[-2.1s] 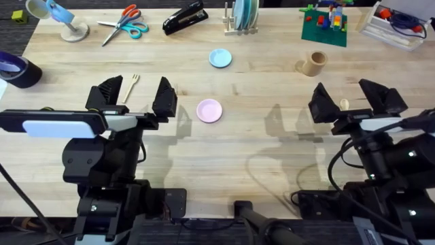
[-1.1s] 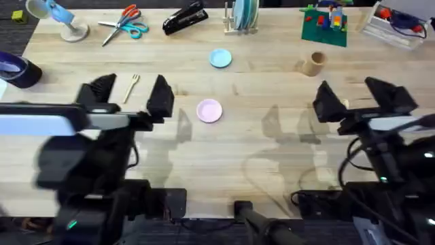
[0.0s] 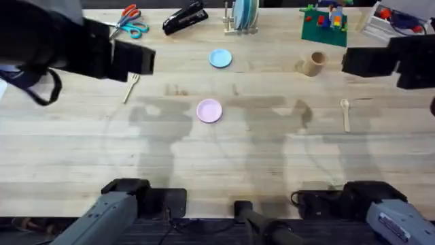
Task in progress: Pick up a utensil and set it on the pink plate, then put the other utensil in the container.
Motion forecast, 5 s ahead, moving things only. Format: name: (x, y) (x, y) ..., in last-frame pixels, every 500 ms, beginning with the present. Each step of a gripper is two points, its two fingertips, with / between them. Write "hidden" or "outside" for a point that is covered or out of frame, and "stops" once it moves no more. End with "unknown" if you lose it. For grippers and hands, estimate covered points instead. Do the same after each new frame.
wooden fork: (131, 88) (131, 88) (131, 88) (131, 88) (131, 88) (131, 88) (132, 89) (139, 89) (160, 84) (181, 79) (193, 84)
left gripper: (117, 42)/(154, 58) (115, 58)/(149, 73) (114, 71)/(145, 86) (118, 76)/(146, 88) (122, 80)/(150, 92) (123, 82)/(150, 93) (125, 84)/(147, 94) (138, 88)/(141, 91) (159, 82)/(162, 85) (180, 76)/(184, 79) (192, 82)/(196, 85)
right gripper: (343, 61)/(377, 61) (338, 62)/(372, 63) (335, 64)/(369, 64) stops

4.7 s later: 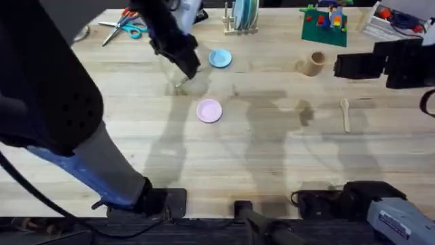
wooden fork: (189, 77) (195, 89) (202, 100) (206, 108) stops
left gripper: (189, 74)/(192, 77) (194, 87)/(198, 90) (200, 100)/(203, 104) (204, 108)/(207, 112) (205, 109)/(209, 112) (207, 109)/(210, 112) (205, 108)/(213, 112) (201, 104)/(215, 111) (199, 98)/(218, 107) (198, 90)/(225, 103) (196, 80)/(229, 97)
right gripper: (334, 67)/(368, 67) (334, 67)/(368, 67) (334, 67)/(368, 67) (334, 67)/(368, 67) (334, 67)/(368, 67) (334, 67)/(368, 67) (334, 67)/(368, 67) (334, 67)/(368, 67) (334, 69)/(368, 68) (334, 74)/(368, 73) (336, 81)/(370, 79)

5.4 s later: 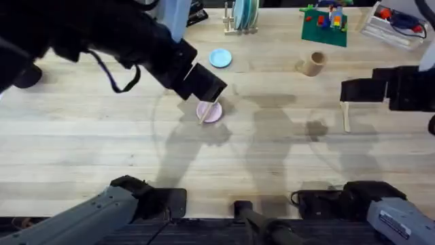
wooden spoon: (346, 114) (346, 114) (346, 114) (346, 114) (346, 114) (346, 114) (346, 114) (346, 114) (345, 114) (344, 109) (359, 91)
left gripper: (189, 67)/(224, 90) (190, 65)/(224, 93) (200, 61)/(230, 92) (211, 56)/(235, 91) (214, 54)/(237, 89) (215, 52)/(237, 87) stops
right gripper: (341, 93)/(374, 91) (347, 97)/(379, 99) (345, 99)/(377, 102) (342, 100)/(376, 106) (337, 104)/(371, 110) (331, 108)/(366, 116) (325, 112)/(362, 121) (327, 112)/(356, 119) (332, 112)/(349, 116) (340, 111)/(345, 113) (353, 93)/(359, 94)

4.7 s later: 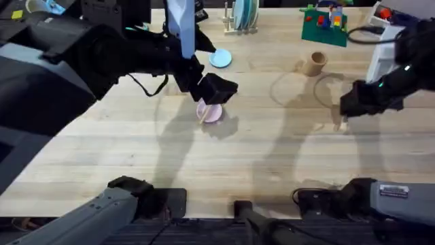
wooden spoon: (346, 106) (367, 81) (383, 63) (394, 43) (388, 26) (372, 18) (351, 20) (335, 26) (319, 34) (313, 42) (311, 48)
right gripper: (341, 111)/(347, 112) (362, 80)/(367, 82) (377, 63)/(383, 65) (388, 45)/(392, 45) (385, 28)/(388, 26) (371, 20)/(373, 17) (349, 25)/(352, 22) (332, 31)/(334, 28) (318, 39)/(320, 36) (311, 48)/(313, 45) (308, 53)/(314, 40)

